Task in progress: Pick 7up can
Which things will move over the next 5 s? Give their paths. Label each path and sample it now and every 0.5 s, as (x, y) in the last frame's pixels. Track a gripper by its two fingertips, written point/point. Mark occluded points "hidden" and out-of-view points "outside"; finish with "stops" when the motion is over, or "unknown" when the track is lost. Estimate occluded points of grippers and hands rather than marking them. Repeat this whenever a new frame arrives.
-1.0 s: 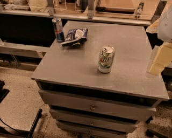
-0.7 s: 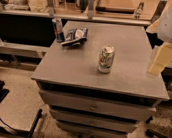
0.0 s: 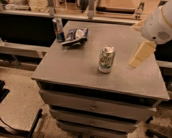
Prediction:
white and green 7up can: (106, 59) (106, 59) (106, 59) (106, 59) (106, 59) (106, 59) (106, 59) (106, 58) (105, 57) (102, 53) (97, 43)
robot gripper: (130, 68)/(132, 27) (113, 62)/(117, 25) (105, 59)/(111, 24) (102, 60)/(108, 25) (101, 62)/(108, 28) (104, 65)/(112, 33) (103, 63)/(110, 37) (101, 57)/(106, 42) (101, 56)/(104, 43) (98, 52)/(101, 37) (93, 43)/(95, 26)

